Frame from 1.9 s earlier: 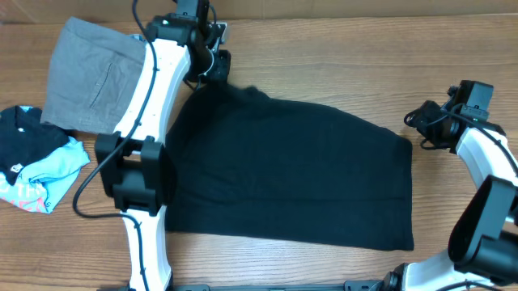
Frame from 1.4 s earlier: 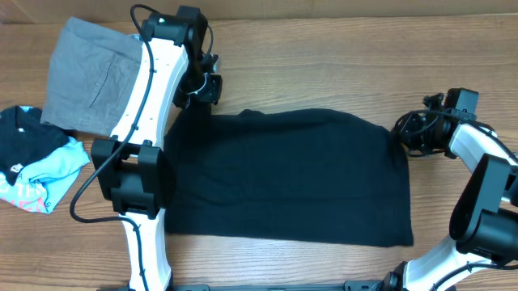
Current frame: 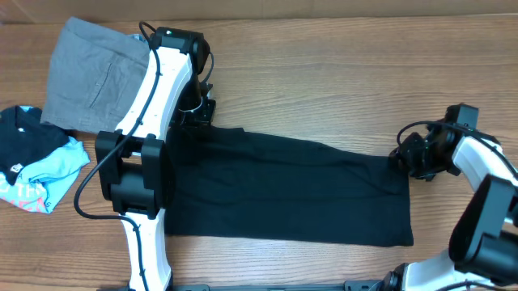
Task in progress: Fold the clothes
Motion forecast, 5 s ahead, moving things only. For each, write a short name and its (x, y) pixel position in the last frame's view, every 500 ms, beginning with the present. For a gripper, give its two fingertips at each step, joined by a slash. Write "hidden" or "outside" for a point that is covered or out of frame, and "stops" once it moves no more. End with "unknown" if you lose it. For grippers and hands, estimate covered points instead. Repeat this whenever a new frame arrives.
black t-shirt: (281, 190) (283, 188) (290, 182) (289, 188) (287, 195) (286, 200) (290, 195) (294, 191) (294, 189) (291, 188) (288, 188)
robot's left gripper: (196, 138)/(197, 138) (197, 138)/(197, 138) (194, 137)/(194, 137) (190, 172)/(190, 172) (190, 196)/(191, 196) (181, 184)/(203, 188) (183, 148)/(209, 152) (183, 145)/(210, 149) stops
robot's right gripper: (389, 156)/(398, 165) (390, 157)/(390, 157) (416, 120)/(416, 120) (417, 176)/(417, 176) (421, 202)/(423, 204) (414, 175)/(440, 206) (399, 197)/(418, 228) (405, 197)/(405, 198) (433, 152)/(433, 152) (346, 156)/(346, 156) (309, 162)/(326, 166)

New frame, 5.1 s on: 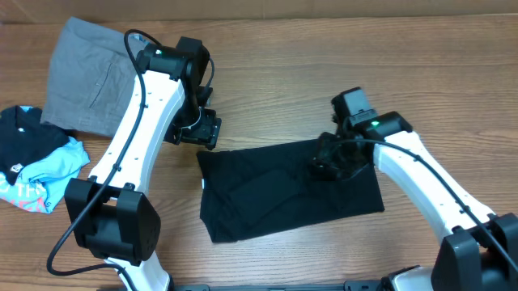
black t-shirt: (287, 188) (287, 188) (287, 188) (287, 188) (287, 188) (272, 183) (253, 165) (266, 166) (267, 168) stops
robot's left gripper: (180, 144)/(211, 148) (183, 163)/(212, 166) (182, 165)/(211, 168) (183, 162)/(221, 166) (200, 196)/(234, 195) (221, 214)/(221, 214) (207, 135)/(207, 135) (288, 177)/(303, 182) (231, 148)/(257, 153) (207, 142)/(235, 145) (208, 143)/(236, 146)
robot's right gripper: (316, 162)/(332, 167) (340, 180)/(340, 180) (317, 176)/(317, 176) (309, 212)/(309, 212) (320, 166)/(321, 167) (334, 160)/(334, 160) (335, 159)/(336, 159) (349, 158)/(349, 158) (327, 146)/(343, 149) (301, 155)/(303, 156) (329, 150)/(343, 153)

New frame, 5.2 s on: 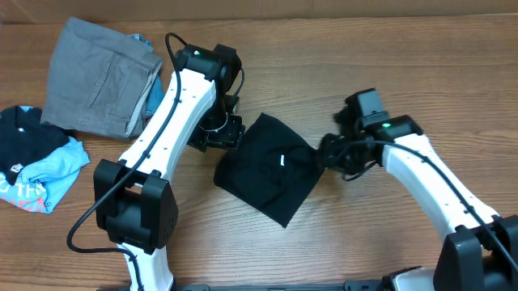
black t-shirt: (270, 169) (270, 169) (276, 176) (283, 183) (290, 185) (295, 184) (295, 184) (297, 185) (308, 188) (290, 161) (197, 94)
robot's left gripper: (206, 151)/(234, 156) (201, 148)/(229, 151) (201, 147)/(229, 151) (206, 144)/(236, 147) (214, 162)/(242, 163) (221, 163)/(249, 164) (227, 160)/(255, 160) (249, 164)/(281, 169) (276, 177)/(298, 177) (271, 180)/(272, 179) (169, 49)/(170, 49)
robot's right gripper: (311, 163)/(324, 166) (264, 189)/(282, 192) (306, 210)/(307, 210) (309, 168)/(331, 173) (324, 158)/(324, 158) (326, 161)/(345, 166) (327, 212)/(328, 212) (334, 208)/(335, 209) (334, 207)/(335, 207) (336, 195)/(355, 202) (351, 159)/(374, 170)

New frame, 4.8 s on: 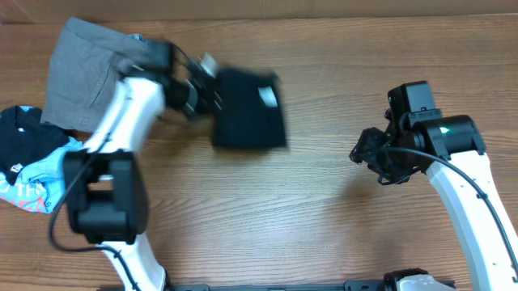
black t-shirt: (249, 110) (117, 71) (113, 72) (108, 73) stops
robot's left gripper: (231, 103)/(232, 102) (78, 90)/(99, 69) (70, 113)/(96, 89) (141, 125)/(197, 142) (141, 131)/(197, 145) (149, 126)/(203, 139) (156, 122)/(208, 133) (160, 120)/(211, 131) (161, 120)/(211, 131) (160, 120)/(211, 131) (107, 95)/(167, 102)
robot's right gripper: (351, 159)/(373, 170) (351, 159)/(373, 170) (345, 132)/(370, 141) (360, 111)/(412, 101) (365, 129)/(417, 120) (397, 86)/(455, 86) (391, 152)/(439, 153) (371, 161)/(412, 160) (365, 165)/(404, 165) stops

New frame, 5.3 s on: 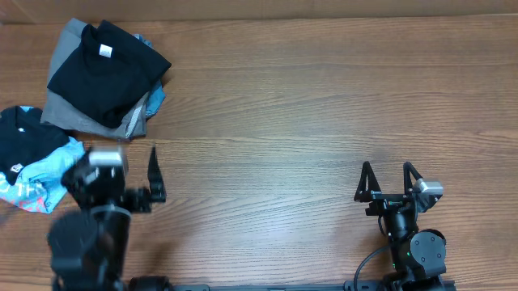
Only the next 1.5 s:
robot's left gripper: (98, 151)/(154, 151) (125, 166)/(173, 167) (135, 170)/(179, 172) (135, 170)/(179, 172)

